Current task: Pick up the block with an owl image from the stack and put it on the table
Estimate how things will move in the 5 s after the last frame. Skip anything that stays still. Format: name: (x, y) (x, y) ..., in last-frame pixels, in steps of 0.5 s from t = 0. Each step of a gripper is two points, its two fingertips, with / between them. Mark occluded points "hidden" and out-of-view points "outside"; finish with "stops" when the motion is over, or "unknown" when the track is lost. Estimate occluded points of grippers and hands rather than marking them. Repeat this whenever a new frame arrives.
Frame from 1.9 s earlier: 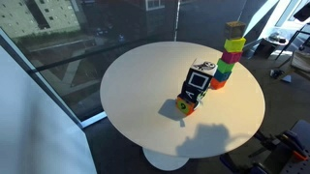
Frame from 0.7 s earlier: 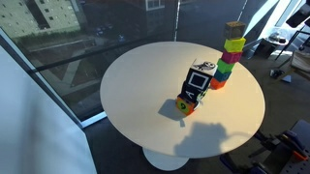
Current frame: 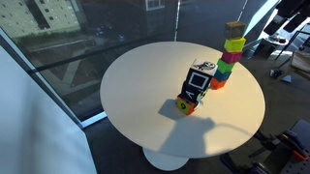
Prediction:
gripper: (287, 32)/(268, 35) (268, 38)/(253, 43) (255, 38)/(244, 45) (251, 35)/(240, 43) (250, 34)/(239, 42) (246, 40)/(235, 49) (235, 45)/(223, 55) (228, 53)/(215, 64) (223, 57)/(211, 69) (221, 60)/(209, 72) (220, 62)/(208, 74)

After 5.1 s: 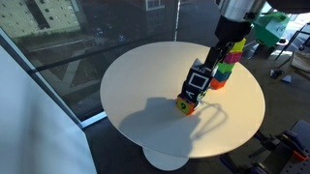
black and white owl block: (200, 76) (201, 77) (203, 76) (205, 95) (207, 115) (208, 127) stops
zebra block with letter A: (194, 91) (194, 91) (195, 90) (182, 102) (166, 116) (157, 123) stops
orange soft number block: (188, 102) (188, 102) (189, 102) (176, 114) (162, 127) (155, 134) stops
gripper: (220, 62)/(208, 74) (220, 64)/(208, 76) (217, 69)/(210, 76) (216, 72)/(215, 73) (222, 69)/(221, 69) (226, 67)/(223, 70) (237, 63)/(225, 73) (252, 57)/(233, 67) (268, 52)/(247, 63) (279, 45)/(259, 56) (289, 38)/(270, 49)

